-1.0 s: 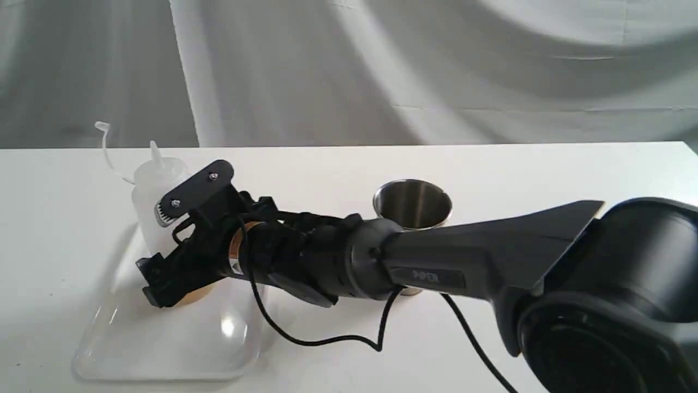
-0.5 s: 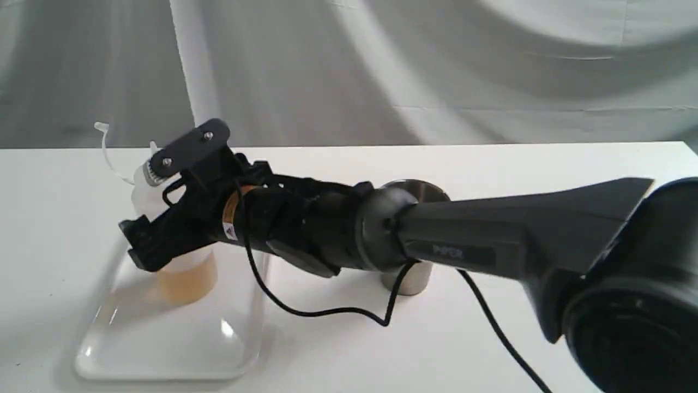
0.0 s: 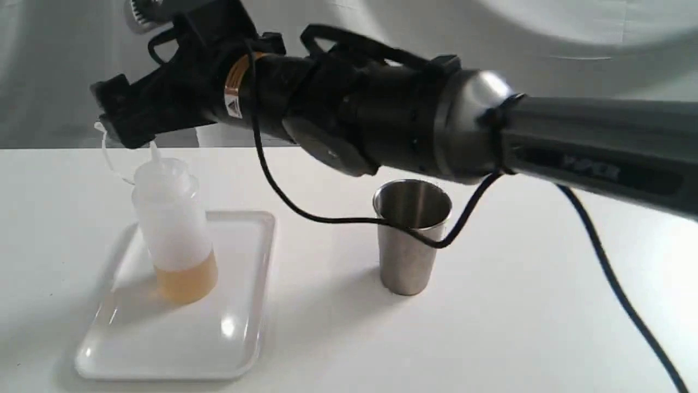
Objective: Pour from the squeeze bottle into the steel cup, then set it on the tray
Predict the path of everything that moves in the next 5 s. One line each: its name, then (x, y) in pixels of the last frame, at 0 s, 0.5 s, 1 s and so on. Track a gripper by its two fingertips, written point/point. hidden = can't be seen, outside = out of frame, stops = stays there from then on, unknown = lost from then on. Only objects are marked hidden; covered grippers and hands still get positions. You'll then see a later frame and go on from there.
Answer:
robot's right gripper: (101, 96)/(194, 50) (167, 103)/(239, 62) (372, 108)/(381, 102) (475, 101)/(475, 101) (500, 75)/(500, 75) outside outside outside outside outside outside

